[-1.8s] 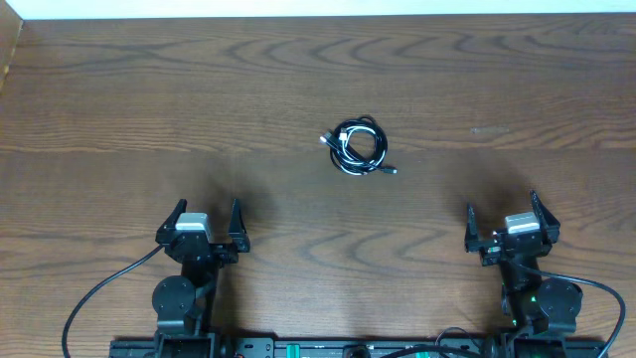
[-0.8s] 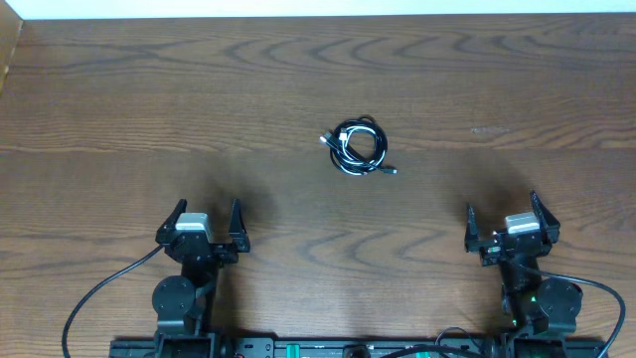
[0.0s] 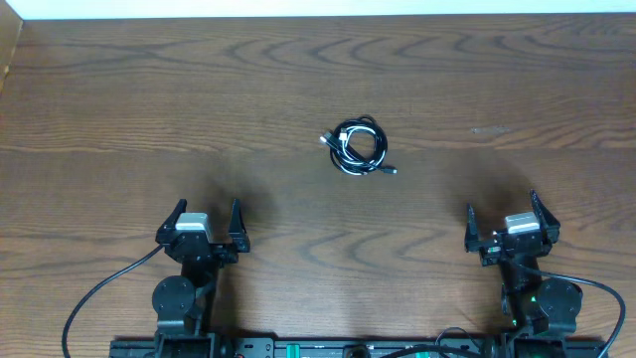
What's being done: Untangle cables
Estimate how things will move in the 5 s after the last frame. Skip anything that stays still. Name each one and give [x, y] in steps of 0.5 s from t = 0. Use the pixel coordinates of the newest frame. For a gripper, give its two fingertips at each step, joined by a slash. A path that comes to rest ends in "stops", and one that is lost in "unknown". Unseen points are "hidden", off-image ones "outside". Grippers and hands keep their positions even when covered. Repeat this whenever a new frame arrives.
robot's left gripper: [187, 202]/[237, 203] [187, 202]/[237, 203] [186, 202]/[236, 203] [189, 208]/[238, 207] [191, 219]/[240, 215] [210, 210]/[257, 211] stops
robot's right gripper: [469, 205]/[526, 193] [469, 205]/[526, 193] [473, 202]/[531, 195] [478, 199]/[535, 195] [460, 189]/[511, 183] [441, 166]/[488, 154] [383, 151]/[424, 133] [380, 135]/[417, 129] [373, 132]/[403, 133] [373, 141]/[401, 143] [364, 146]/[390, 147]

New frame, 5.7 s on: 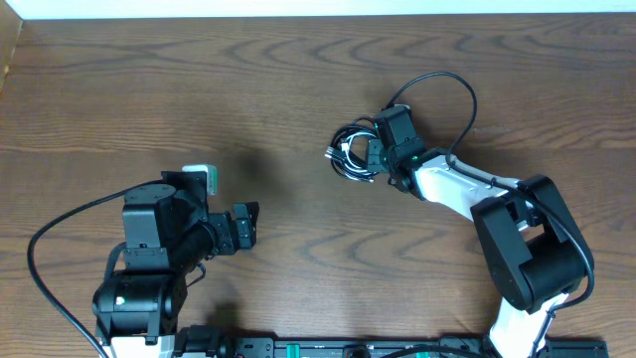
black cable: [358, 150] [383, 141] [401, 137] [402, 142] [404, 148] [407, 148] [410, 145] [414, 142] [401, 156] [382, 176] [363, 196]
white cable: [358, 154] [385, 144] [405, 138] [406, 143] [407, 149] [410, 150] [414, 147] [418, 145] [405, 159] [385, 180] [365, 201]
robot's left gripper: [209, 205]/[257, 205] [209, 204]/[256, 205] [209, 204]/[256, 205] [209, 204]/[256, 205] [209, 204]/[256, 205] [209, 204]/[256, 205] [209, 204]/[256, 205] [209, 204]/[256, 205] [208, 194]/[256, 196] [239, 179]/[280, 182] [292, 182]/[327, 190]
robot's right gripper: [377, 149]/[381, 149] [397, 148]/[399, 148] [456, 111]/[458, 111] [405, 126]/[421, 114] [438, 118]/[473, 112] [474, 107]/[504, 117] [444, 123]/[471, 132] [433, 126]/[454, 133] [431, 156]/[431, 156] [392, 191]/[392, 191] [385, 196]/[385, 196]

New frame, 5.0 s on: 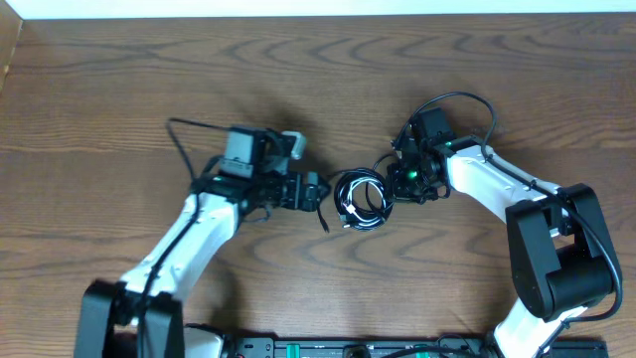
black cable: [362, 197] [362, 197] [364, 197] [368, 199] [368, 197] [370, 190] [374, 181] [371, 187] [359, 156] [357, 146] [362, 179]
white cable: [364, 202] [364, 202] [365, 202] [366, 202] [365, 199] [367, 189] [370, 177] [373, 173] [362, 142] [359, 131] [364, 161]
robot's left gripper: [295, 181]/[330, 190] [314, 175]/[346, 190] [332, 182]/[356, 196] [343, 188]/[359, 196] [352, 193]/[353, 194] [349, 147]/[350, 148] [366, 159]/[367, 160] [377, 162]/[377, 164] [355, 128]/[356, 129] [357, 116]/[357, 117] [365, 169]/[365, 171]
robot's right gripper: [385, 196]/[385, 196] [385, 196]/[385, 196] [385, 196]/[385, 196] [385, 197]/[386, 197] [373, 197]/[393, 199] [388, 172]/[415, 171] [392, 159]/[423, 156] [398, 154]/[417, 151] [394, 154]/[427, 153] [379, 134]/[408, 152] [392, 136]/[424, 141]

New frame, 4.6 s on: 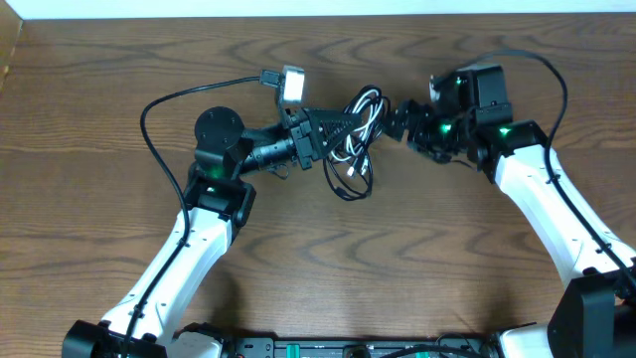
black cable: [357, 145] [363, 187] [349, 189] [292, 149] [328, 173] [341, 184] [343, 187] [346, 188] [359, 184] [371, 180] [378, 179]
white cable: [359, 130] [365, 168] [341, 165] hidden hidden hidden hidden [365, 198] [375, 196] [385, 194] [391, 195]
robot's left gripper: [358, 118]/[359, 119] [365, 170]/[365, 171] [337, 144]/[339, 144] [292, 87]/[294, 88] [372, 186]/[373, 188] [371, 187]/[394, 207] [263, 144]/[301, 142] [254, 153]/[291, 147] [254, 162]/[291, 156] [291, 180]/[324, 180] [342, 184]/[377, 194]
robot's right gripper: [377, 121]/[405, 138] [403, 140]/[434, 143] [453, 148]/[490, 156] [454, 150]/[491, 157] [477, 155]/[514, 167] [443, 147]/[477, 152] [379, 176]/[410, 163] [378, 188]/[395, 180] [391, 187]/[391, 187] [420, 187]/[420, 187] [422, 182]/[422, 182]

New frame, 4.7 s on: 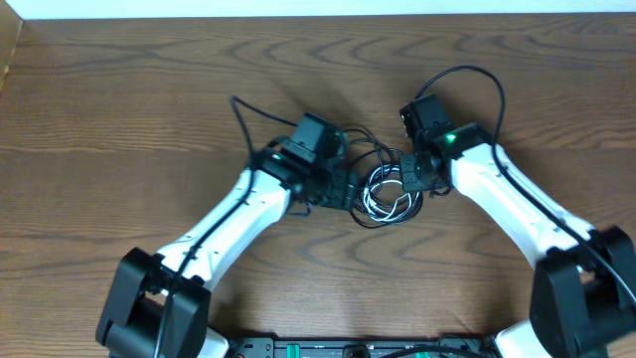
black cable: [376, 178] [380, 179] [384, 181] [396, 181] [400, 182] [399, 183] [399, 184] [399, 184] [399, 185] [409, 175] [396, 153]
white cable: [390, 193] [392, 196] [394, 199] [408, 198] [412, 199] [411, 201] [410, 202] [410, 202] [404, 201] [416, 186] [425, 161]
robot's left gripper: [324, 189]/[357, 195] [349, 188]/[382, 199] [360, 196]/[362, 197] [331, 152]/[332, 153] [367, 177]/[372, 180] [371, 167]/[372, 168] [394, 175]/[398, 180] [395, 174]/[406, 192] [386, 189]/[387, 190] [342, 145]/[344, 146] [256, 103]/[257, 103]
robot's right gripper: [420, 177]/[420, 177] [424, 185]/[424, 185] [428, 186]/[428, 186] [460, 186]/[460, 186] [453, 193]/[453, 193] [451, 197]/[451, 197] [450, 197]/[450, 197] [450, 198]/[450, 198] [452, 200]/[452, 200] [510, 183]/[510, 183] [531, 185]/[531, 185]

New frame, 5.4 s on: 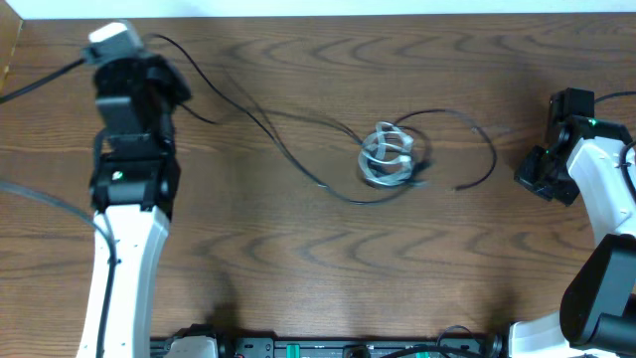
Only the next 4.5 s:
black cable: [343, 144] [320, 157] [320, 166] [329, 173] [334, 168] [337, 162] [346, 175] [341, 179] stops
white cable: [388, 155] [342, 148] [342, 148] [351, 154] [354, 148] [370, 151] [402, 180] stops
robot's left gripper: [138, 53]/[140, 52] [183, 80]/[185, 79] [216, 142]/[217, 142] [237, 157]/[239, 157] [239, 155]/[241, 155] [241, 155]/[245, 154] [254, 153]/[282, 147] [276, 147]/[318, 135] [341, 174]/[383, 178] [384, 198]/[414, 230]
robot's right gripper: [540, 190]/[540, 190] [449, 144]/[469, 151] [365, 159]/[393, 154] [367, 166]/[367, 166] [409, 90]/[409, 90] [396, 117]/[396, 117] [436, 175]/[436, 175] [435, 182]/[435, 182] [447, 186]/[447, 186] [447, 186]/[447, 186]

